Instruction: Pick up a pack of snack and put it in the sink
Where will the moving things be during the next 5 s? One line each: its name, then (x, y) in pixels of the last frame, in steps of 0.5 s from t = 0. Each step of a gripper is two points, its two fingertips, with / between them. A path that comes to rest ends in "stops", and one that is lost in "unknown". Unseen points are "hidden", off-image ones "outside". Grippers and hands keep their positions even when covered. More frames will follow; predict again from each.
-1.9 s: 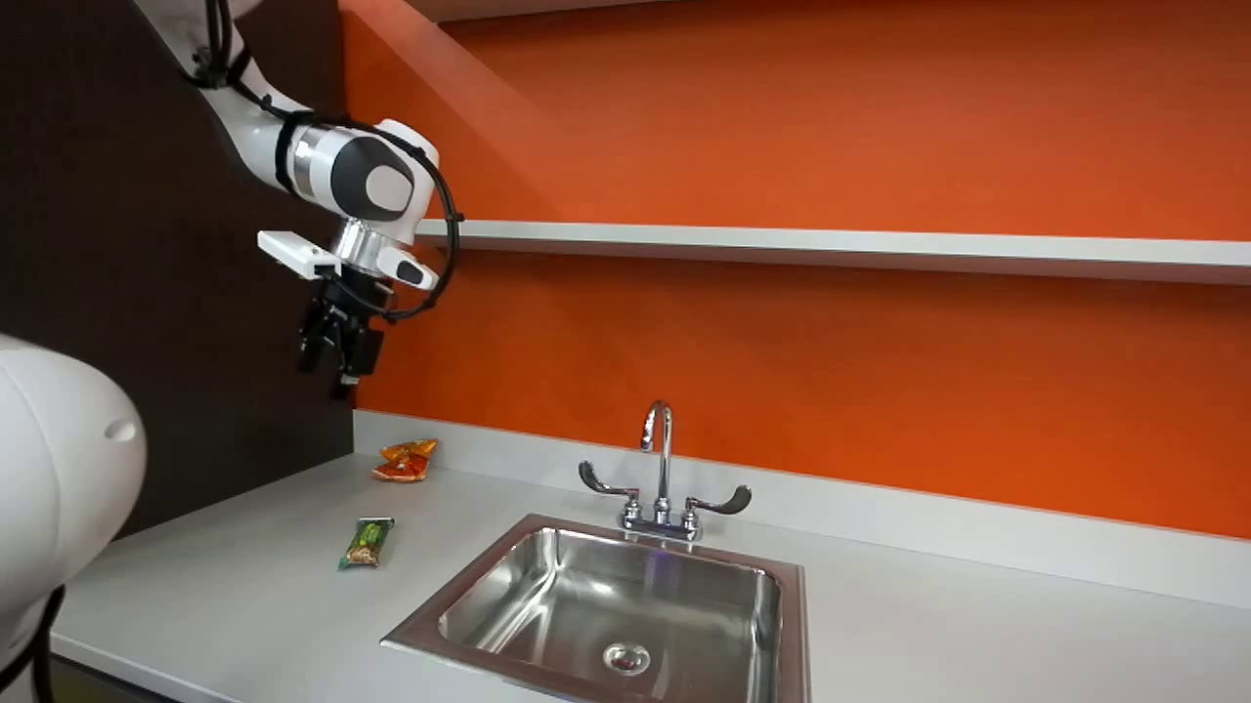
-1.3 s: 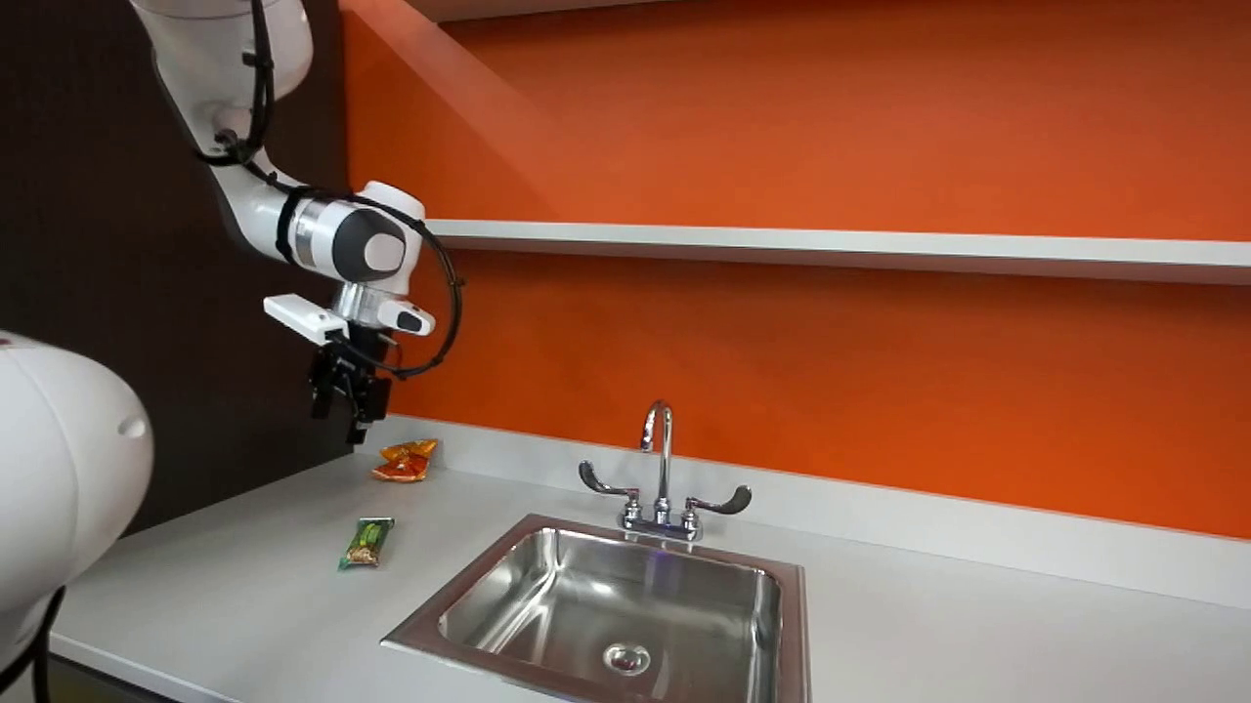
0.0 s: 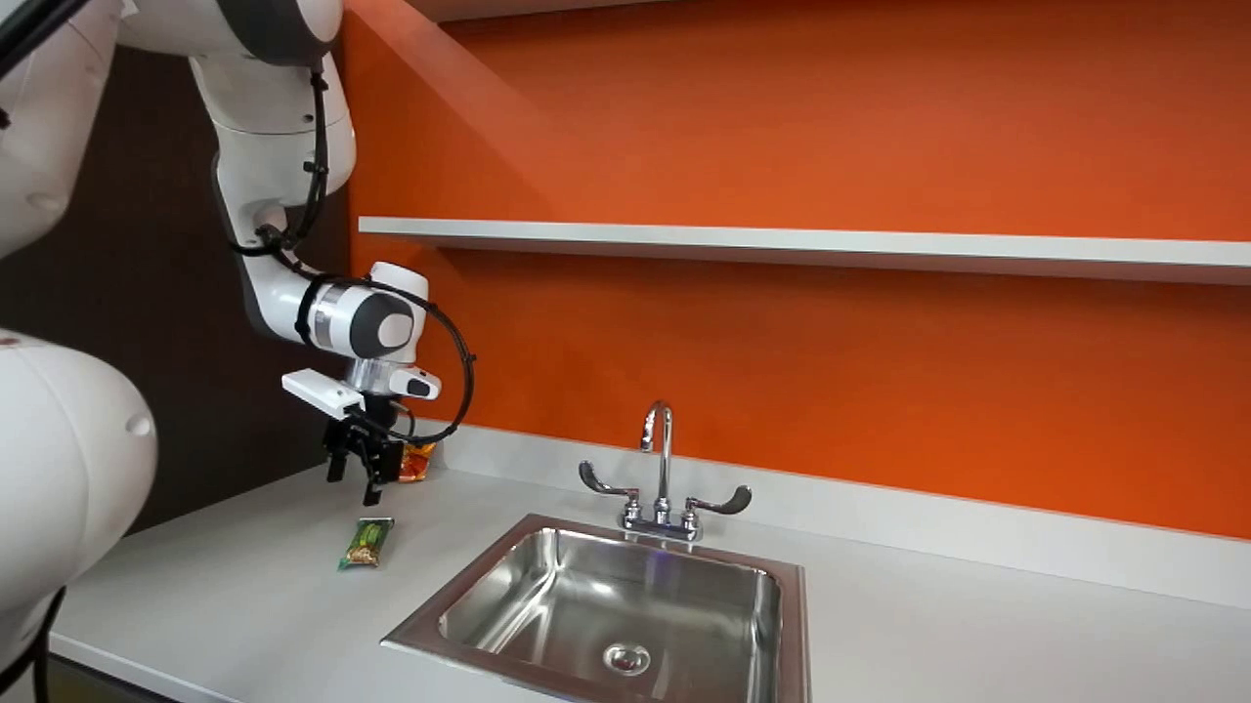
gripper: (373, 503)/(337, 482) (379, 507)/(337, 488) (387, 514)/(336, 502) (385, 514)/(327, 508) (382, 512)/(321, 509) (384, 519)/(323, 517) (390, 524)/(330, 524) (398, 530)/(339, 530) (403, 534)/(345, 534) (403, 539)/(345, 538) (396, 543)/(362, 543)

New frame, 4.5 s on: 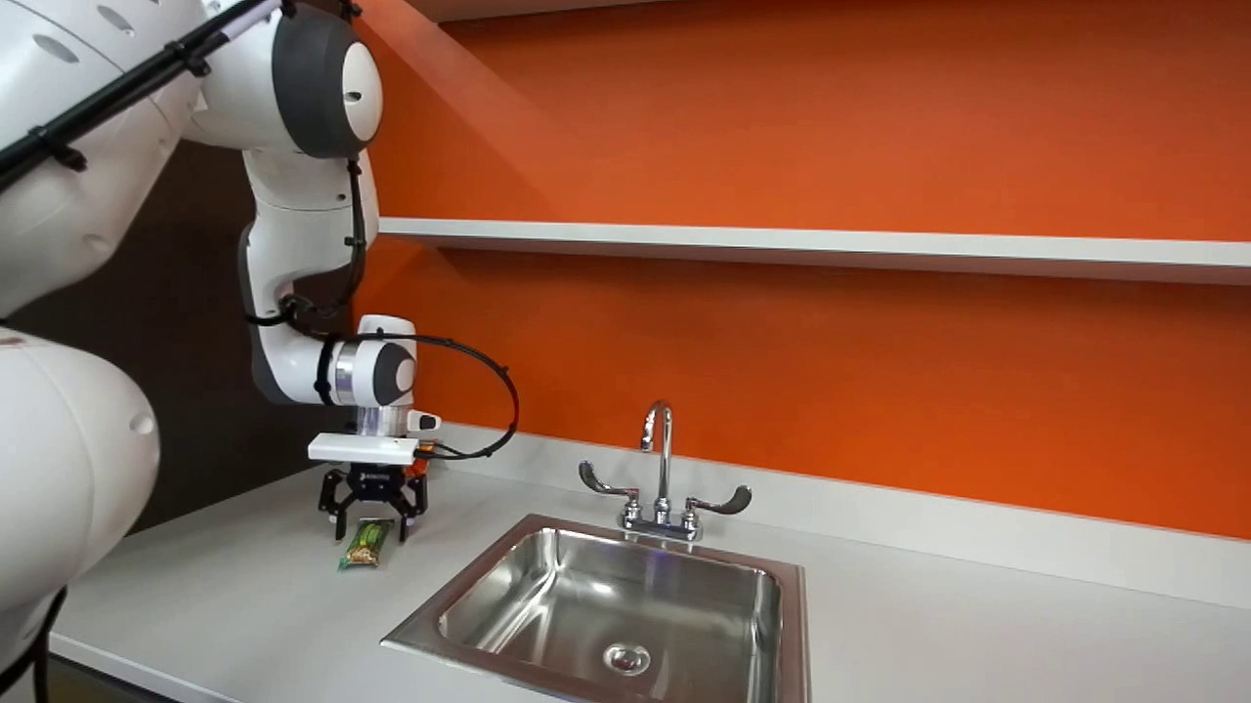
green snack pack: (366, 543) (367, 542) (373, 539) (382, 502) (405, 485) (467, 494) (526, 517) (543, 560) (541, 600) (546, 614) (551, 629)
gripper: (403, 538)/(345, 538) (396, 543)/(360, 543) (396, 539)/(370, 538) (402, 504)/(377, 504) (423, 487)/(398, 484) (487, 498)/(466, 491) (547, 527)/(527, 516) (570, 571)/(550, 557) (565, 611)/(545, 596) (562, 633)/(544, 617) (563, 647)/(545, 631)

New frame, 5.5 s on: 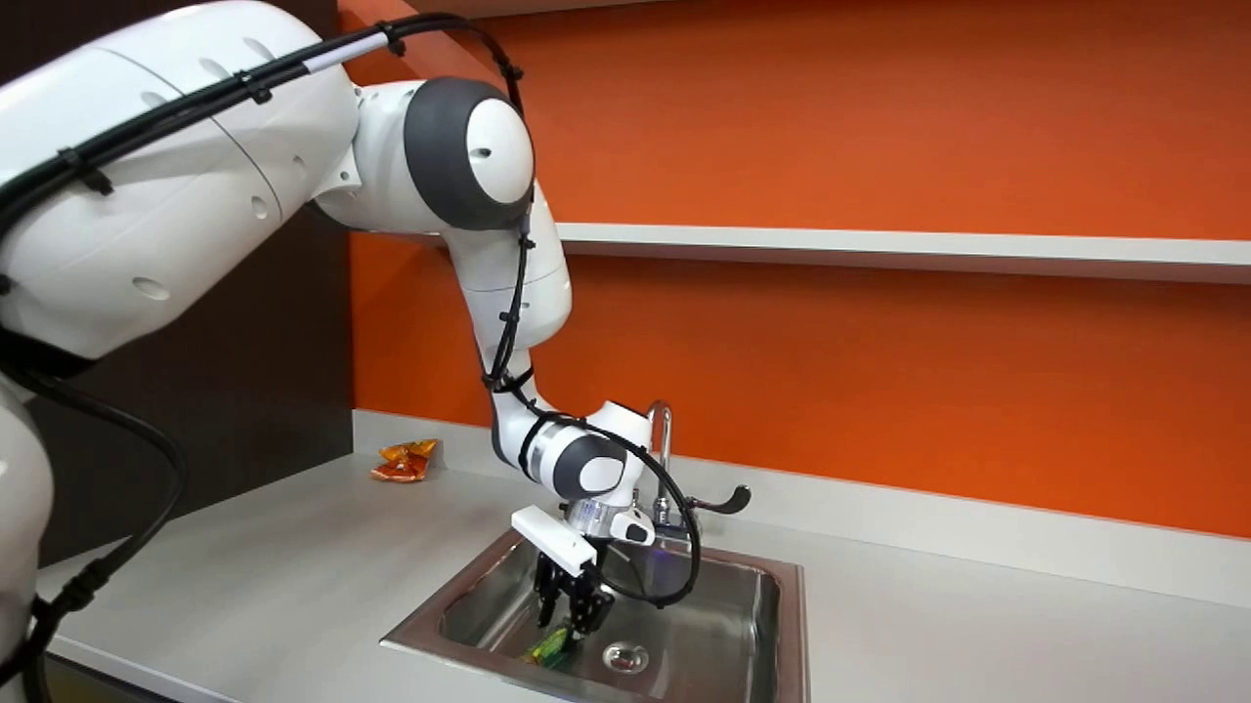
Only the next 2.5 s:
gripper: (569, 651)/(544, 630) (582, 634)/(542, 601) (581, 586)/(541, 557) (553, 562)/(513, 534) (499, 529)/(458, 502) (476, 504)/(435, 477)

